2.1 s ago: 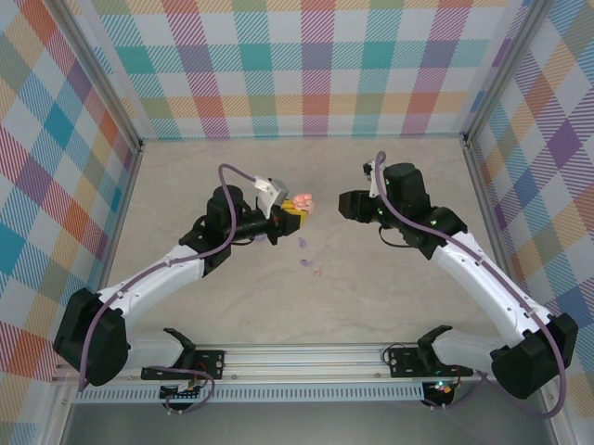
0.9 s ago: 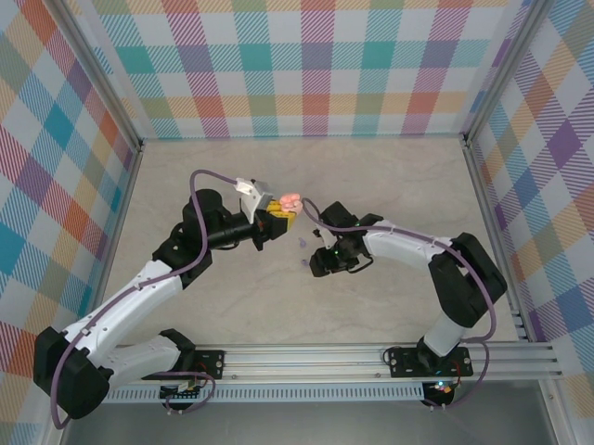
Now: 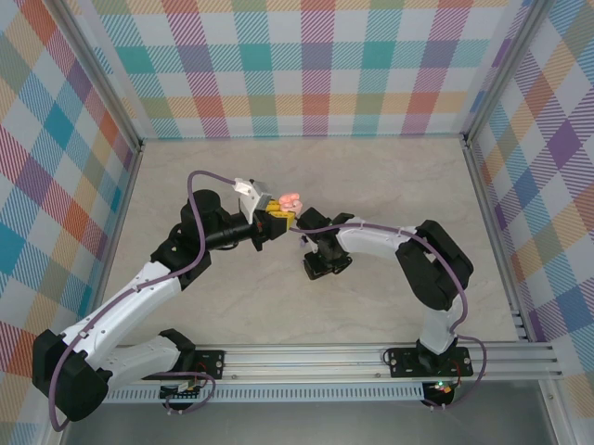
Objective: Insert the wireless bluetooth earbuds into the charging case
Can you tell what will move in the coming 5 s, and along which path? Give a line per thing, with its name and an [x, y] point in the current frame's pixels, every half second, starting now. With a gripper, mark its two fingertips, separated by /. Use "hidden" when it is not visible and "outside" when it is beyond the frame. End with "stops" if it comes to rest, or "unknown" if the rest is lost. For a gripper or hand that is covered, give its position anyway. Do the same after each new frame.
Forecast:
robot's right gripper: [314, 274]/[327, 268] [319, 268]/[332, 264] [331, 258]/[345, 256] [329, 257]/[344, 252] [328, 263]/[341, 256] [329, 265]/[342, 257] [333, 259]/[347, 253] [341, 250]/[356, 246] [336, 252]/[350, 249] [336, 258]/[349, 255] [338, 259]/[349, 257]

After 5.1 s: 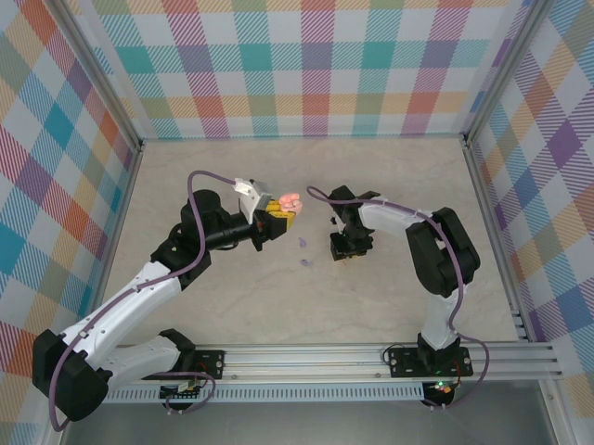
pink charging case: [291, 202] [291, 202] [291, 202] [291, 202] [291, 202] [291, 202] [292, 203] [293, 203] [293, 201] [297, 203] [304, 208]
pink earbud: hidden hidden hidden [350, 255] [350, 255] [351, 255] [350, 252] [350, 249] hidden hidden [317, 203]
robot's left gripper: [290, 210]/[294, 215] [290, 210]/[294, 215] [290, 210]/[294, 215] [290, 210]/[294, 215] [290, 210]/[294, 215] [290, 210]/[294, 215] [290, 210]/[294, 215] [293, 211]/[297, 215] [294, 208]/[298, 211] [297, 210]/[301, 213] [305, 215]/[309, 219]
robot's right gripper: [338, 259]/[349, 257] [341, 259]/[349, 257] [341, 258]/[349, 256] [344, 251]/[353, 251] [344, 253]/[354, 253] [345, 253]/[354, 253] [347, 253]/[353, 253] [345, 239]/[350, 240] [336, 218]/[341, 219] [329, 200]/[332, 200] [318, 197]/[321, 197]

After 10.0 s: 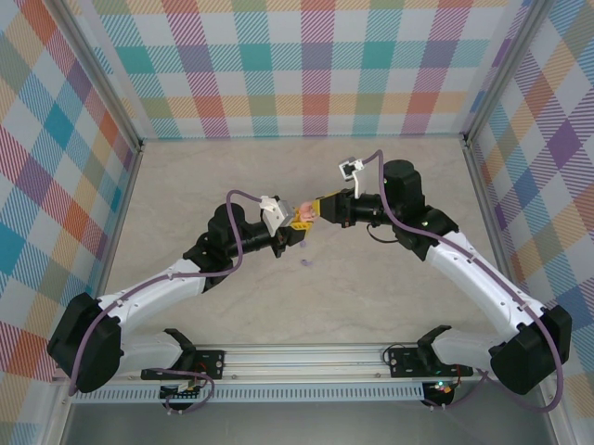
pink charging case: [308, 211] [308, 211] [308, 211] [308, 211] [308, 212] [309, 214] [314, 218] [319, 219] [322, 223] [320, 215] [309, 190]
pink earbud: [312, 210] [311, 212] [311, 213] hidden hidden hidden [317, 220] [322, 222] hidden hidden hidden
robot's left gripper: [308, 218]/[311, 224] [308, 218]/[311, 224] [308, 218]/[311, 224] [308, 218]/[311, 224] [308, 218]/[311, 224] [308, 219]/[311, 225] [312, 227]/[315, 233] [318, 227]/[319, 233] [321, 226]/[323, 232] [321, 218]/[324, 223] [304, 191]/[308, 191]
robot's right gripper: [313, 205]/[316, 203] [310, 207]/[314, 205] [310, 209]/[313, 207] [309, 210]/[313, 208] [307, 210]/[314, 207] [311, 209]/[321, 204] [339, 196]/[346, 195] [329, 211]/[331, 211] [327, 214]/[330, 213] [334, 210]/[337, 209] [349, 207]/[354, 207]

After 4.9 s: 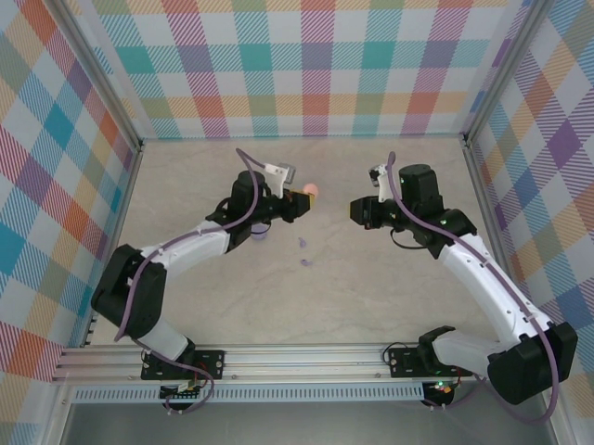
purple charging case: [258, 233] [258, 233] [258, 233] [258, 233] [258, 233] [258, 233] [258, 233] [260, 232] [262, 231] [271, 229] [303, 222]
robot's left gripper: [308, 196]/[311, 198] [302, 190]/[306, 189] [307, 196]/[311, 195] [306, 197]/[314, 194] [294, 196]/[310, 192] [256, 187]/[276, 184] [235, 231]/[258, 228] [242, 236]/[266, 234] [248, 232]/[268, 231] [263, 229]/[278, 229] [297, 219]/[309, 221]
robot's right gripper: [348, 208]/[352, 207] [351, 208]/[356, 208] [351, 208]/[356, 207] [353, 209]/[358, 208] [353, 211]/[359, 210] [349, 215]/[356, 214] [347, 217]/[356, 216] [347, 217]/[355, 216] [346, 218]/[355, 218] [347, 219]/[356, 218] [348, 224]/[357, 224]

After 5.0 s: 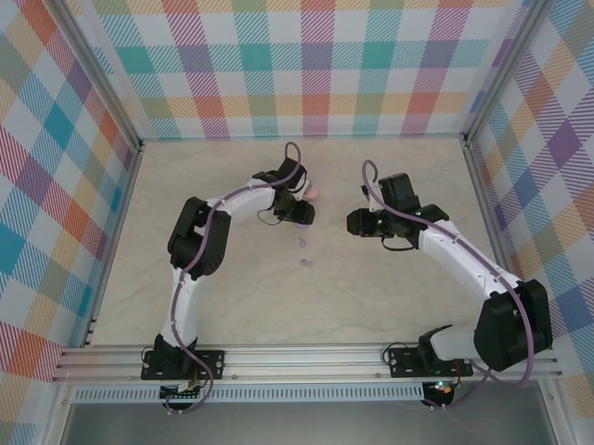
purple charging case: [303, 222] [305, 221] [306, 221] [306, 221] [306, 221] [306, 221] [307, 222] [307, 221] [307, 218] [306, 215] [310, 201]
robot's left gripper: [296, 219]/[309, 221] [296, 219]/[314, 224] [282, 216]/[298, 213] [286, 225]/[297, 219] [291, 224]/[300, 217] [296, 224]/[304, 218] [299, 224]/[306, 218] [302, 222]/[308, 216] [305, 221]/[308, 218] [301, 221]/[306, 218] [306, 200]/[310, 198]
robot's right gripper: [348, 224]/[357, 224] [349, 225]/[357, 226] [330, 216]/[337, 218] [318, 213]/[324, 216] [313, 214]/[318, 217] [311, 216]/[316, 218] [311, 217]/[315, 220] [311, 217]/[315, 219] [310, 216]/[315, 219] [322, 212]/[328, 216] [338, 198]/[344, 201]

